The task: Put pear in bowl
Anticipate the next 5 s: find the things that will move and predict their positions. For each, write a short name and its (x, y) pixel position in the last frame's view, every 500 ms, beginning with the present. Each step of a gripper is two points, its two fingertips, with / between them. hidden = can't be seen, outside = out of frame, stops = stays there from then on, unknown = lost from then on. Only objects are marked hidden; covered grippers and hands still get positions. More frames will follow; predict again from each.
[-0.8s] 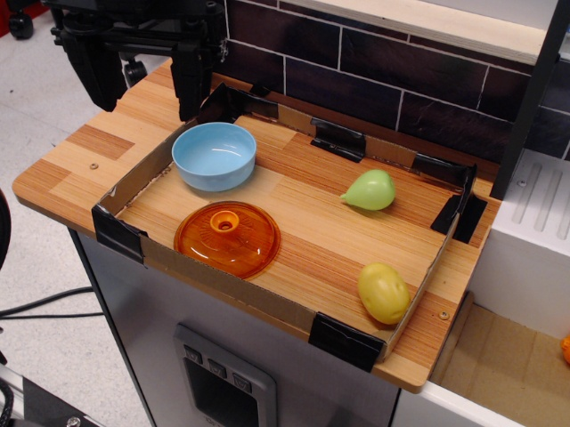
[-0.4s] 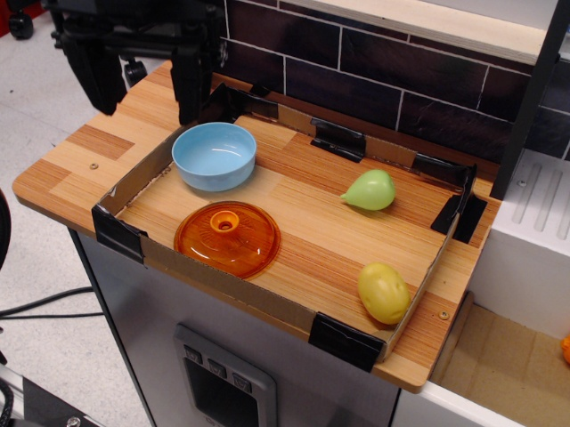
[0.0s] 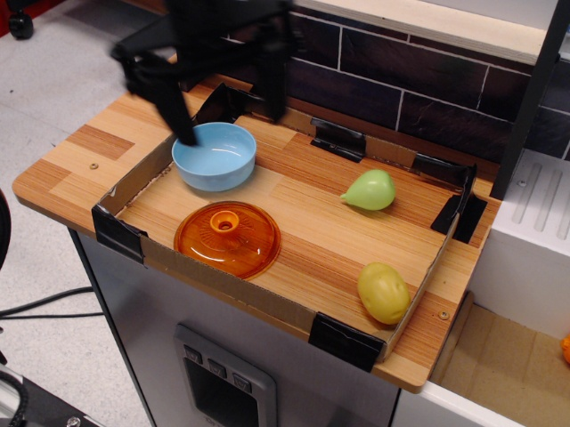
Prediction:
green pear: (370, 190) (370, 190) (370, 190) (370, 190) (370, 190) (370, 190) (363, 188) (310, 125) (223, 103) (192, 110) (198, 117)
black robot gripper: (190, 144)/(276, 120) (298, 183)/(341, 146) (331, 191)/(361, 151) (346, 192)/(368, 151) (361, 193)/(376, 151) (367, 212)/(381, 169) (362, 216)/(375, 178) (302, 154)/(318, 120) (216, 131)/(238, 100) (187, 138)/(211, 107) (191, 146)/(216, 114)

